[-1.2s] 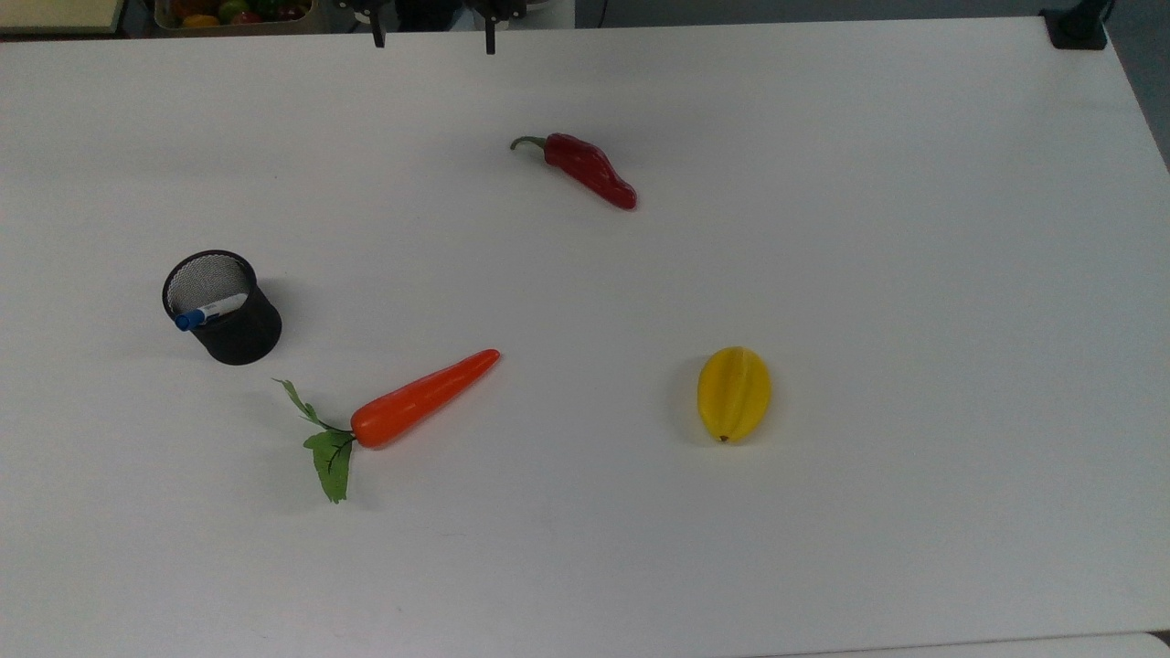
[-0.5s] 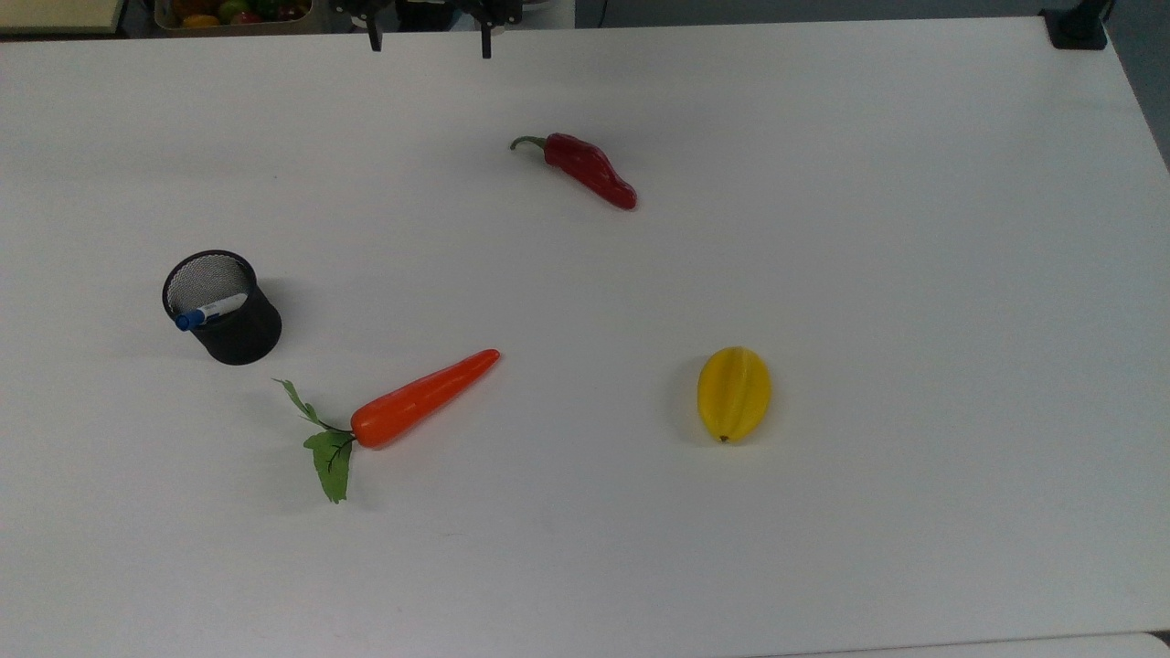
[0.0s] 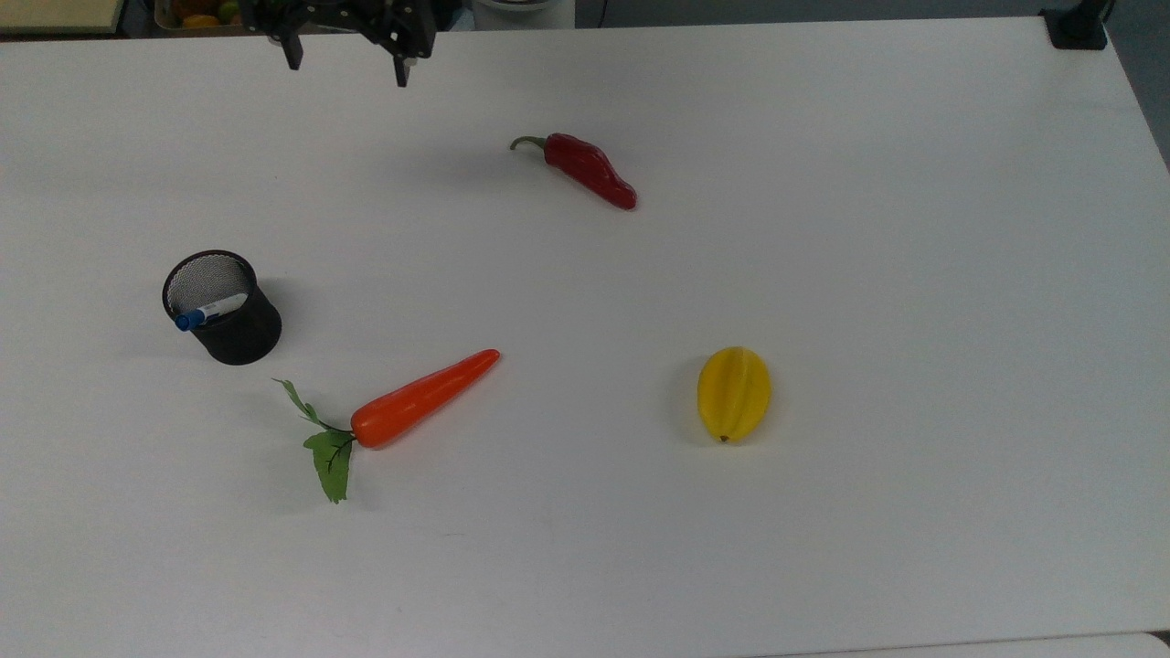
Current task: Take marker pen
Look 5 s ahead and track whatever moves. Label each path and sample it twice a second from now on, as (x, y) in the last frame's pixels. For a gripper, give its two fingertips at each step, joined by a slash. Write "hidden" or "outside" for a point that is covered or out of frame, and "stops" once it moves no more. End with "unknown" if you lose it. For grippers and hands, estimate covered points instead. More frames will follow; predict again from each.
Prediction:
white marker pen with blue cap: (218, 307) (218, 307) (218, 307) (218, 307) (218, 307) (216, 307) (214, 307) (185, 294) (157, 269) (268, 254) (428, 231)
gripper: (297, 67)/(394, 82) (189, 128)/(283, 154) (147, 243)/(236, 271) (162, 304)/(232, 326) (173, 327)/(221, 341) (174, 328)/(197, 336) (174, 329)/(191, 334) (148, 319)/(166, 325) (91, 265)/(110, 272) (226, 266)/(245, 271) (408, 254)/(427, 258)

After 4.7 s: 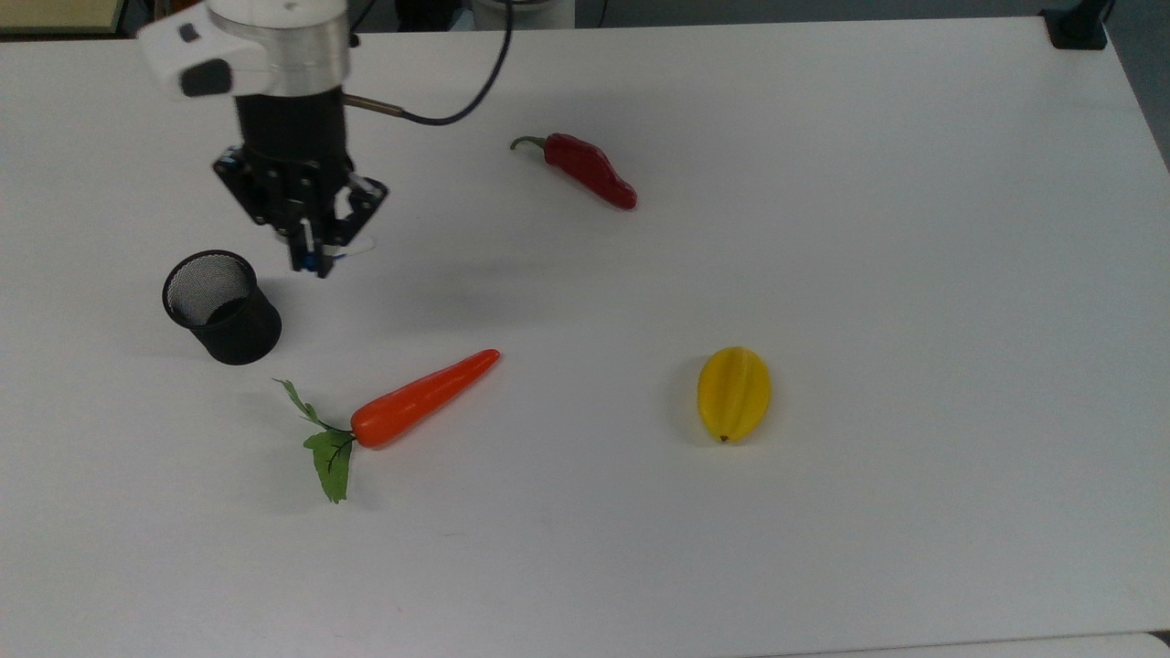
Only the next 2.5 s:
white marker pen with blue cap: (340, 252) (483, 218) (515, 227) (530, 249) (549, 265) (554, 267)
gripper: (303, 267)/(321, 271) (458, 245)/(476, 247) (504, 262)/(521, 264) (524, 273)/(540, 274) (503, 269)/(560, 273) (475, 225)/(563, 233)

